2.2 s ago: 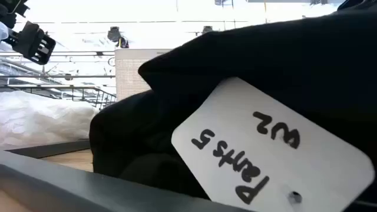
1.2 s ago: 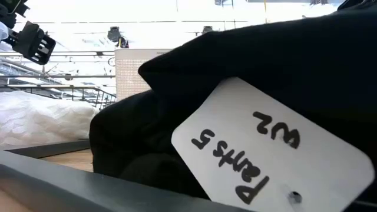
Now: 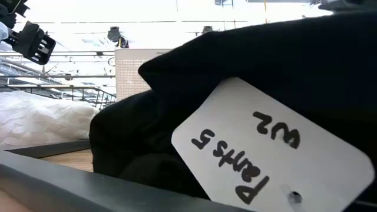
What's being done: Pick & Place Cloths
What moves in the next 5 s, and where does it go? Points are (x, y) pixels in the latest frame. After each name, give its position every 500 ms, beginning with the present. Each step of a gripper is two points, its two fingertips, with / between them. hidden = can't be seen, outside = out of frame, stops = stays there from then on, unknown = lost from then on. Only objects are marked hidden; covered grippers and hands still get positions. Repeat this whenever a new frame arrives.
robot's left gripper: (36, 27)/outside (36, 27)/outside (54, 5)/outside (69, 11)/outside (76, 3)/outside (79, 7)/outside stops
robot's right gripper: (315, 9)/(298, 37) outside/(298, 8) outside/(299, 5) (298, 10)/(295, 33) (297, 13)/(295, 34) outside/(286, 20) (315, 23)/(311, 45) (376, 60)/(369, 76) (362, 46)/(355, 68) (353, 45)/(351, 67) (375, 74)/outside

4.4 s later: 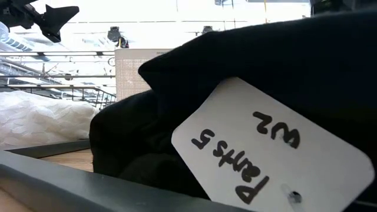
black pants with tag: (247, 111) (247, 111) (247, 111) (238, 105) (232, 101) stops
yellow cloth: hidden hidden hidden hidden hidden hidden hidden hidden hidden (193, 5) (181, 10)
robot's left gripper: (79, 8)/outside (79, 8)/outside (79, 8)/outside (80, 13)/outside stops
robot's right gripper: (353, 45)/(350, 67) (367, 66)/outside (358, 99)/outside (351, 152)/outside (357, 167)/outside (369, 174)/(374, 176) (330, 134)/(331, 135) (302, 5)/(303, 6) outside outside outside

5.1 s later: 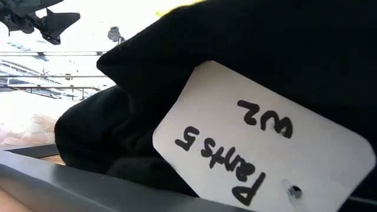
robot's left gripper: (81, 15)/outside (81, 15)/outside (81, 15)/outside (80, 12)/outside (80, 11)/outside outside outside outside outside outside (89, 40)/(87, 26)
robot's right gripper: outside (204, 23)/(204, 23) (200, 66)/(200, 66) (197, 90)/(197, 90) (193, 90)/(194, 89) (187, 68)/(190, 66) outside outside outside outside outside

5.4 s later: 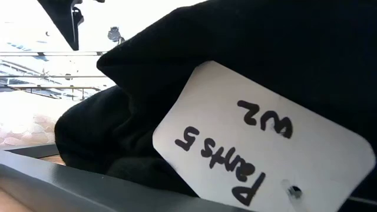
black pants with tag: (233, 101) (233, 101) (233, 101) (234, 101) (236, 101) (236, 101) (236, 101) (238, 102) (240, 102) stops
white cloth: (42, 120) (42, 120) (42, 120) (42, 120) (42, 120) (42, 120) (42, 122) (48, 115) (55, 105) (62, 95) (93, 53)
robot's left gripper: (76, 52)/(72, 45) (73, 63)/(67, 60) (61, 75)/(50, 79) (53, 85)/(42, 88) (69, 81)/(70, 74) (60, 102)/(60, 101) (51, 132)/(50, 131) (51, 140)/(48, 139) (53, 131)/(52, 130) (89, 67)/(89, 65) outside

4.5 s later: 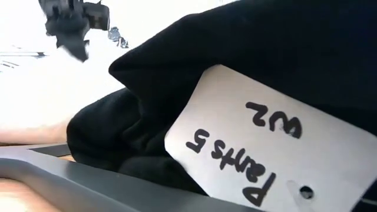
white cloth: (62, 95) (93, 53) (125, 11) (156, 8) (171, 20) (183, 35) hidden hidden hidden hidden hidden
robot's left gripper: (89, 67)/(89, 65) outside outside outside outside outside (177, 26)/(178, 26) (185, 48)/(186, 49) (196, 68)/(196, 68) (198, 77)/(199, 77) (195, 79)/(198, 79)

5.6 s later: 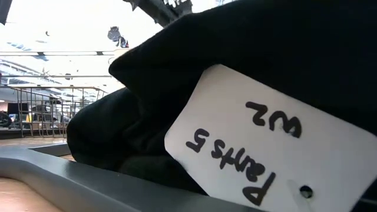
robot's left gripper: (195, 46)/(202, 43) outside outside outside (177, 34)/(179, 31) (169, 80)/(175, 77) (163, 93)/(168, 97) (162, 97)/(166, 102) (165, 112)/(168, 119) (164, 125)/(168, 133) (163, 124)/(163, 124)

